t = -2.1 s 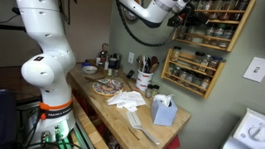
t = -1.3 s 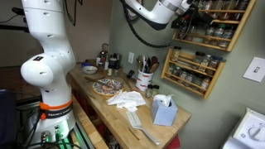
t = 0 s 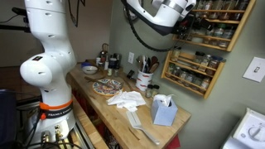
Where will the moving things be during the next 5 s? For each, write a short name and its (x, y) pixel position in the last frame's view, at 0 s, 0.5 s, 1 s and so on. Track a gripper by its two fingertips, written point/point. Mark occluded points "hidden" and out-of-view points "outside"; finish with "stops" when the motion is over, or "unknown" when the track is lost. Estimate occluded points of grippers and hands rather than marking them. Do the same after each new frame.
glass spice jar with dark lid: (209, 35) (209, 35) (209, 35) (209, 35) (209, 35) (208, 35) (208, 35) (207, 35) (202, 34) (199, 33) (198, 33)
gripper: (211, 29)/(200, 29) (214, 27)/(203, 27) (216, 26)/(205, 27) (217, 29)/(205, 28) (214, 29)/(208, 28) (215, 28)/(209, 28) (214, 28)/(208, 28) (207, 27)/(201, 27) (208, 28)/(202, 27) (205, 28)/(200, 26) (203, 28)/(199, 26)

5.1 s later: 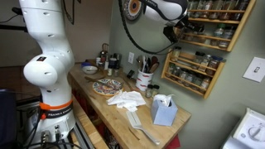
gripper: (202, 30)/(198, 28) (202, 31)/(198, 28) (205, 38)/(197, 34) (206, 30)/(193, 28) (202, 26)/(186, 26) (202, 28)/(185, 28) (207, 28)/(191, 28) (209, 25)/(193, 25) (211, 27)/(194, 27) (210, 30)/(196, 29) (207, 32)/(199, 31)

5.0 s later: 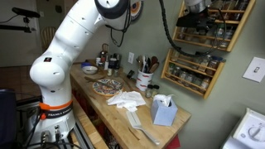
glass spice jar with dark lid: (202, 34) (204, 34) (207, 32) (207, 28) (200, 29) (191, 30) (174, 42) (167, 61) (163, 70) (160, 73) (157, 77)
gripper: (207, 32)/(199, 31) (211, 27)/(203, 27) (214, 21)/(205, 21) (212, 22)/(203, 21) (209, 15)/(200, 15) (191, 22)/(183, 22) (176, 37)/(169, 36) (171, 59)/(165, 57) (165, 67)/(159, 65) (162, 72)/(157, 70) (162, 72)/(157, 70)

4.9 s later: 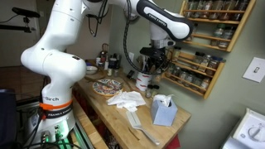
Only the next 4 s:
glass spice jar with dark lid: (158, 76) (157, 80) (156, 84) (155, 87) (154, 90) (154, 93) stops
gripper: (162, 72)/(157, 70) (161, 76)/(156, 74) (158, 83)/(153, 81) (158, 87)/(153, 84) (157, 90)/(152, 87) (157, 93)/(152, 90) (157, 94)/(152, 91) (161, 94)/(151, 88) (157, 85)/(146, 79)

